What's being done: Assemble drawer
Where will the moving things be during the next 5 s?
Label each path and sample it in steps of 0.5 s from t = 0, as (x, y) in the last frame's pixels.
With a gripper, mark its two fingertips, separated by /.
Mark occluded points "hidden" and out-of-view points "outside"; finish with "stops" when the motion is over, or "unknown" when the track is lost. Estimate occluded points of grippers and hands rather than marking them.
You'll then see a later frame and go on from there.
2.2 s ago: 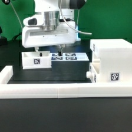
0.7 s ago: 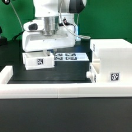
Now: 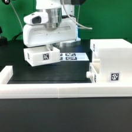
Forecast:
white drawer tray with knob: (42, 56) (44, 55) (51, 56) (57, 58) (62, 60) (66, 61) (73, 61) (78, 60) (80, 61) (80, 62) (80, 62)
gripper: (52, 54)/(53, 54) (53, 54)/(54, 53) (51, 55)/(52, 54) (52, 56)/(53, 55) (55, 55)/(56, 55) (62, 59)/(62, 59) (64, 59)/(64, 59) (66, 59)/(66, 59) (69, 59)/(69, 59) (70, 61)/(70, 60) (70, 61)/(70, 60)

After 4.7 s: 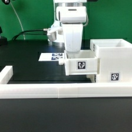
gripper: (70, 61)/(70, 60) (70, 61)/(70, 60) (75, 60)/(75, 60) (75, 61)/(75, 60) (74, 61)/(74, 60) (72, 61)/(72, 60) (74, 61)/(73, 61) (72, 61)/(72, 61) (73, 61)/(73, 61) (72, 61)/(72, 61) (72, 61)/(72, 61)

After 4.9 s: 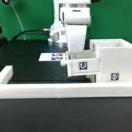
white drawer tray with knob: (82, 63) (82, 63) (85, 63) (86, 63) (85, 63) (84, 63) stops
gripper: (72, 61)/(72, 61) (72, 61)/(72, 61) (74, 62)/(74, 61) (75, 62)/(75, 61) (76, 61)/(76, 61) (77, 62)/(77, 61) (77, 61)/(77, 61) (74, 58)/(75, 55) (69, 45)/(70, 40) (54, 44)/(55, 39) (49, 61)/(50, 54)

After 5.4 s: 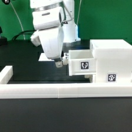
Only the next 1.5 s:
white drawer tray with knob: (84, 62) (97, 62) (106, 62) (108, 62)
gripper: (60, 65)/(61, 57) (74, 65)/(76, 56) (84, 66)/(86, 57) (76, 66)/(79, 57)

